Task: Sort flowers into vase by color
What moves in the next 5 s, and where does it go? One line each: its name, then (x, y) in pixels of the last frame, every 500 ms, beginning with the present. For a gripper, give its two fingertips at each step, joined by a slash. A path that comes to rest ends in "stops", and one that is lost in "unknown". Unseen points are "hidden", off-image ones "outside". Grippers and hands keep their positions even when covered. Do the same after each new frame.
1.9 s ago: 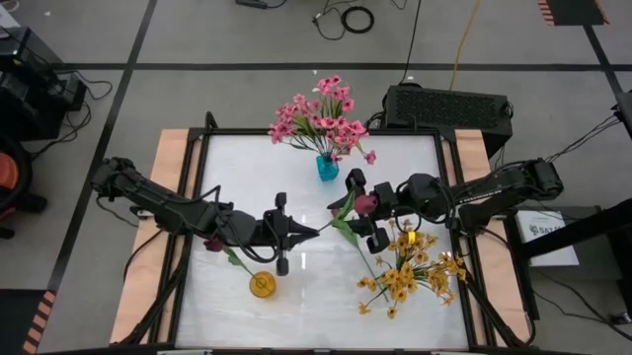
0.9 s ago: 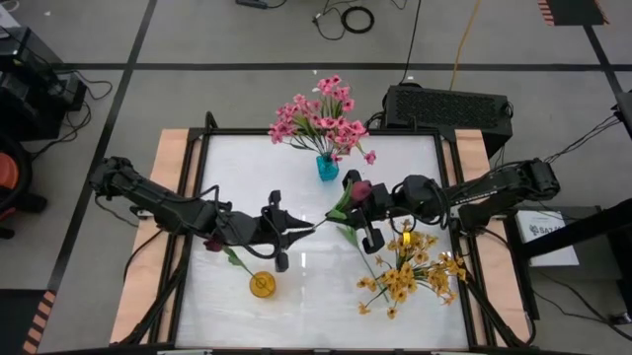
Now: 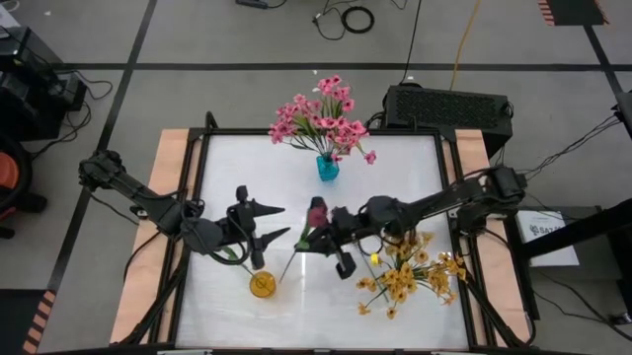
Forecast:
dark pink tulip: (303, 239) (283, 244) (282, 239) (276, 231) (275, 241) (274, 249) (274, 250) (277, 253) stops
robot's left gripper: (286, 210)/(290, 228) (279, 206)/(284, 225) (269, 196)/(275, 214) (268, 195)/(274, 213) (266, 194)/(272, 211) (265, 195)/(272, 212) (262, 203)/(268, 221) stops
robot's right gripper: (296, 245)/(296, 245) (278, 252)/(278, 252) (277, 245)/(277, 245) (272, 240)/(272, 240) (269, 249)/(269, 249) (270, 254)/(270, 254) (270, 255)/(270, 255) (271, 260)/(269, 252) (277, 262)/(273, 248) (299, 256)/(293, 236) (340, 232)/(338, 212)

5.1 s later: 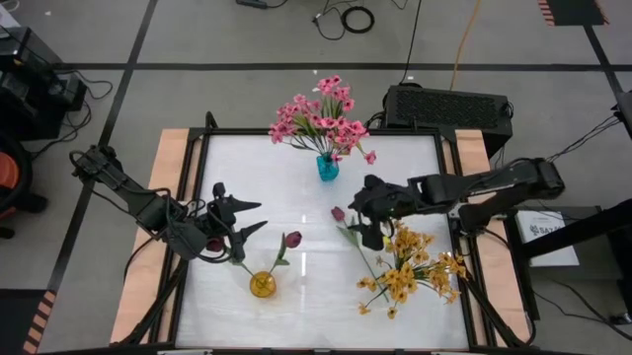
dark pink tulip: (354, 243) (354, 243) (354, 243) (354, 243) (354, 241) (348, 239) (333, 236) (314, 230) (289, 217) (284, 209) (285, 205)
yellow flower bunch: (410, 272) (410, 272) (410, 272) (410, 272) (410, 272) (412, 271) (417, 267) stops
robot's right gripper: (347, 228)/(348, 209) (346, 230)/(351, 216) (353, 233)/(360, 219) (353, 241)/(359, 227) (351, 244)/(357, 230) (348, 238)/(349, 236) (337, 239)/(337, 238) (314, 236)/(314, 236) (293, 222)/(293, 222) (285, 212)/(285, 212) (286, 208)/(286, 207)

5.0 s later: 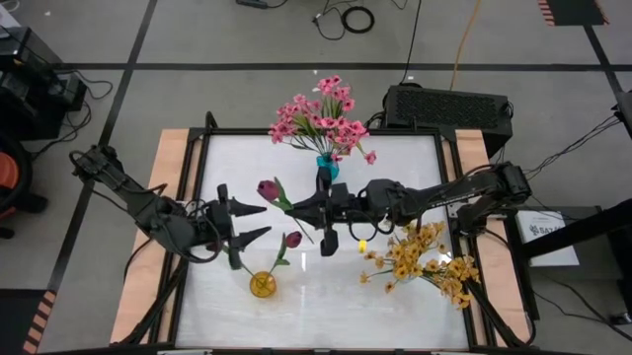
dark pink tulip: (284, 205) (287, 202) (288, 203) (288, 205) (289, 205) (273, 205) (242, 218) (249, 261) (260, 283) (265, 297) (270, 305)
robot's left gripper: (268, 209)/(272, 228) (289, 207)/(294, 226) (306, 208)/(308, 227) (306, 212)/(307, 222) (304, 217)/(305, 219) (288, 212)/(288, 213) (252, 233)/(252, 235) (260, 268)/(260, 269) (269, 286)/(269, 287) (273, 291)/(273, 293) (275, 296)/(275, 297)
robot's right gripper: (286, 209)/(286, 208) (289, 207)/(289, 206) (290, 206)/(289, 205) (289, 206)/(289, 205) (289, 207)/(289, 206) (291, 215)/(291, 204) (335, 220)/(333, 199) (349, 226)/(345, 207) (351, 235)/(346, 216) stops

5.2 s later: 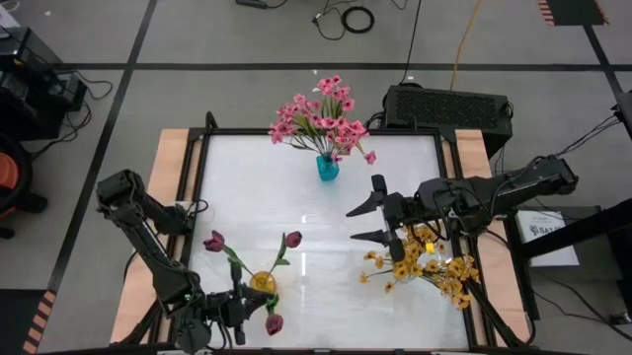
dark pink tulip: (272, 308) (258, 323) (248, 323) (249, 315) (250, 307) (250, 296) (248, 292) (246, 300) stops
robot's left gripper: (275, 297)/(275, 299) (266, 293)/(266, 309) (260, 293)/(261, 311) (268, 298)/(268, 307) (264, 290)/(264, 299) (256, 297)/(255, 311) (246, 297)/(245, 312) (230, 298)/(227, 313) (210, 285)/(201, 301) (233, 225)/(231, 239) (261, 194)/(261, 195)
robot's right gripper: (351, 236)/(346, 216) (351, 236)/(346, 217) (351, 236)/(346, 217) (351, 236)/(346, 216) (351, 236)/(346, 217) (351, 236)/(346, 217) (351, 236)/(346, 217) (351, 237)/(347, 217) (369, 230)/(364, 210) (379, 218)/(377, 208) (403, 204)/(403, 203)

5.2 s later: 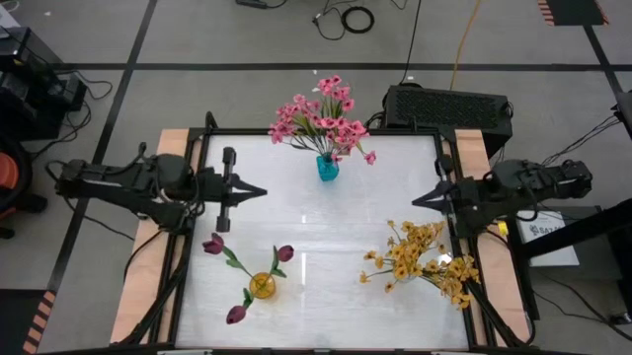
robot's left gripper: (268, 191)/(268, 192) (273, 190)/(273, 190) (263, 200)/(263, 200) (257, 203)/(257, 203) (258, 206)/(258, 206) (258, 207)/(258, 207) (257, 213)/(257, 213) (250, 210)/(250, 210) (248, 208)/(248, 208) stops
robot's right gripper: (411, 203)/(411, 203) (426, 203)/(426, 203) (420, 206)/(420, 206) (410, 207)/(410, 207) (401, 209)/(401, 209) (398, 211)/(398, 211) (396, 213)/(396, 213) (395, 214)/(395, 214) (396, 213)/(396, 213) (399, 206)/(399, 206) (397, 216)/(397, 216)

